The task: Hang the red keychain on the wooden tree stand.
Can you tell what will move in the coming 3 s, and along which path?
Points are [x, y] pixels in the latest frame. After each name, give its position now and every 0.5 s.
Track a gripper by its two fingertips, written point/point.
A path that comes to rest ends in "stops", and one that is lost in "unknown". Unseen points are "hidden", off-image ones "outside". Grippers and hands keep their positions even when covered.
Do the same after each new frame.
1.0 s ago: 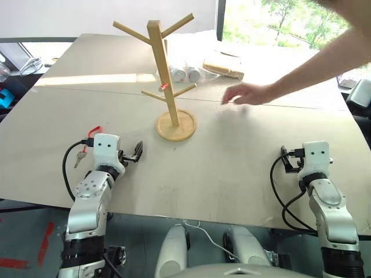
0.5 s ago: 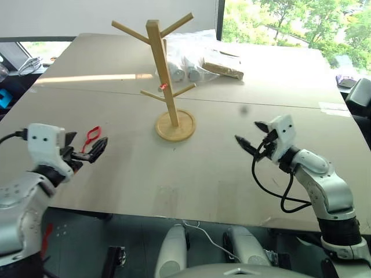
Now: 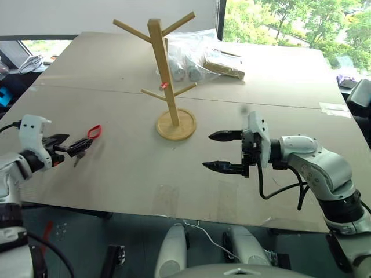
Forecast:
red keychain with key: [88, 145] [88, 145] [91, 144] [150, 96] [159, 69] [166, 91] [154, 91]
left gripper: [93, 140]/[70, 136] [96, 141]/[88, 138] [98, 140]/[95, 138] [147, 99]/[145, 96] [167, 71]/[164, 68] [166, 98]/[163, 95] [154, 97]/[151, 94]
right gripper: [202, 164]/[208, 137] [204, 160]/[212, 133] [206, 156]/[214, 130] [222, 135]/[238, 111] [227, 134]/[245, 110] [224, 129]/[242, 104] [222, 135]/[238, 108]

